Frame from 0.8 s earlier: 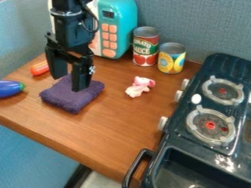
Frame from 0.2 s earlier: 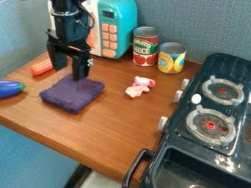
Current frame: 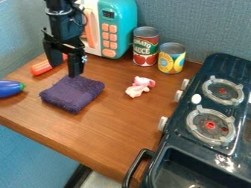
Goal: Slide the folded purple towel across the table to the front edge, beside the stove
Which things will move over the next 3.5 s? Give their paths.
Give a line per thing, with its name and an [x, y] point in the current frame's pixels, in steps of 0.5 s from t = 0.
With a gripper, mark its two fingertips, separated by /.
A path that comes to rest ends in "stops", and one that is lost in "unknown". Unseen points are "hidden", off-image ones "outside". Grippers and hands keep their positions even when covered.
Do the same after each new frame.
folded purple towel: [72, 93] [72, 93] [72, 93] [75, 95] [87, 103] [118, 122] [117, 126] [117, 130]
black robot gripper: [57, 65]/[75, 76] [54, 72]/[72, 81] [52, 81]/[71, 88] [54, 94]/[74, 100] [68, 102]/[87, 110] [97, 117]/[117, 127] [97, 113]/[118, 124] [97, 109]/[118, 120]

